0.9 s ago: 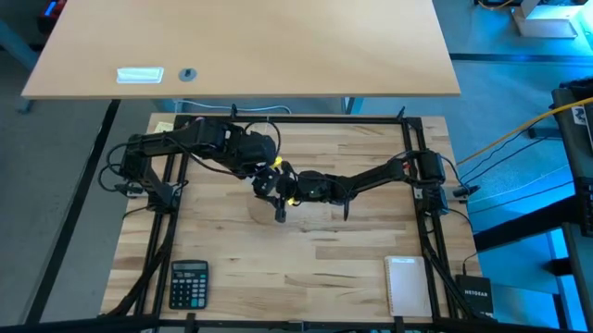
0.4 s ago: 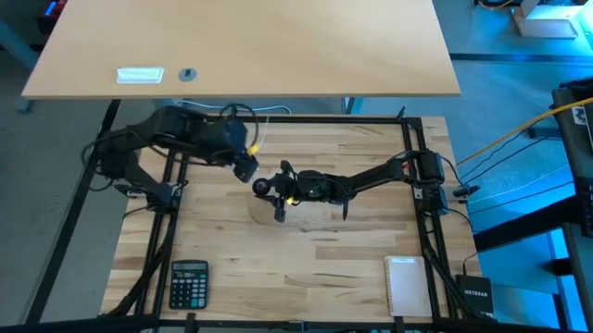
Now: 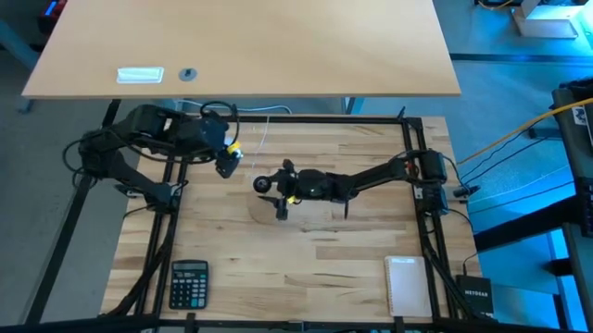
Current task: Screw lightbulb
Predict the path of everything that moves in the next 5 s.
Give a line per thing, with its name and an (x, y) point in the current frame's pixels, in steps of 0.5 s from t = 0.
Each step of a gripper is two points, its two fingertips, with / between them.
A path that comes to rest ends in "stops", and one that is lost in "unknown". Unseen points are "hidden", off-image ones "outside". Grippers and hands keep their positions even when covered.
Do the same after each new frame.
white light bulb: (232, 148) hidden hidden (227, 201) (230, 190) (232, 191) (234, 193) stops
robot's left gripper: (227, 142)/(237, 152) (210, 147)/(221, 156) (216, 178)/(227, 186) (222, 198)/(233, 204) (224, 179)/(238, 188) (223, 177)/(238, 187) (233, 154)/(242, 170) (233, 153)/(238, 170) (240, 164)/(242, 182) (233, 166)/(235, 184) (230, 169)/(232, 187)
robot's right gripper: (257, 195)/(260, 181) (276, 189)/(278, 171) (299, 195)/(300, 178) (300, 199)/(302, 183) (299, 199)/(301, 182) (299, 197)/(302, 181) (306, 185)/(309, 167) (341, 166)/(344, 156) (357, 170)/(357, 169) (367, 172)/(367, 172) (367, 175)/(367, 175)

